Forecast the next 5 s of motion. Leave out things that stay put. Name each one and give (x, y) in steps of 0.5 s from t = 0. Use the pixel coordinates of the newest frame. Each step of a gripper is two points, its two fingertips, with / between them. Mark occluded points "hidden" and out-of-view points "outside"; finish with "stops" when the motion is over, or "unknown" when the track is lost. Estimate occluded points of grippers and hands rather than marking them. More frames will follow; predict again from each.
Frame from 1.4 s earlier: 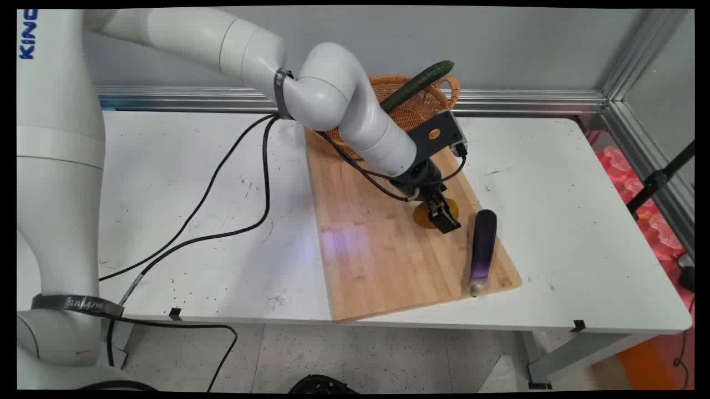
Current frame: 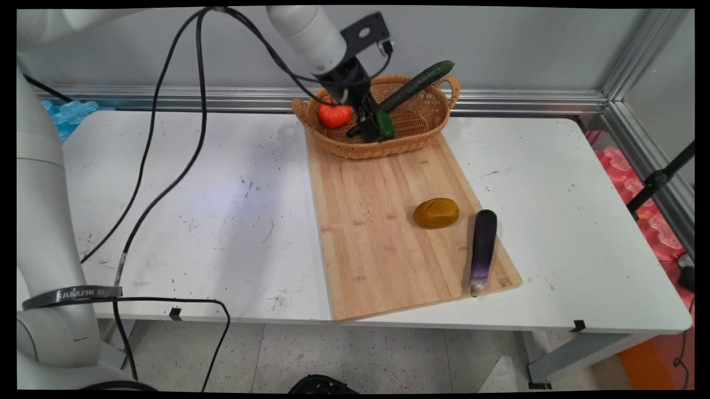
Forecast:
long green cucumber: (403, 95) (403, 95) (403, 95) (403, 95) (403, 95) (403, 95) (413, 88) (424, 78) (451, 62) (467, 68) (453, 103)
black robot gripper: (374, 140)/(361, 120) (379, 111)/(368, 95) (392, 101)/(380, 85) (402, 102)/(390, 87) (404, 105)/(393, 90) (407, 107)/(396, 93) (418, 100)/(407, 85) (430, 91)/(420, 76) (454, 76)/(444, 60) (472, 84)/(461, 67) (459, 119)/(448, 101)

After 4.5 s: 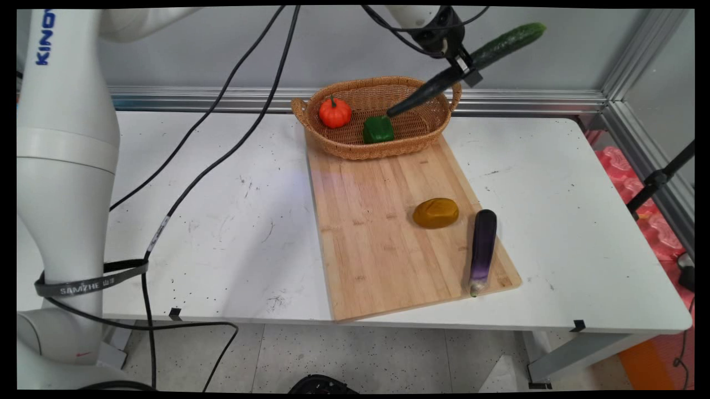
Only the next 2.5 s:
long green cucumber: (468, 65) (454, 101) (437, 132) (417, 156) (404, 170) (398, 177)
black robot gripper: (473, 82)/(461, 64) (460, 117)/(449, 99) (445, 147)/(434, 130) (424, 172)/(414, 155) (410, 187)/(400, 169) (404, 194)/(393, 174)

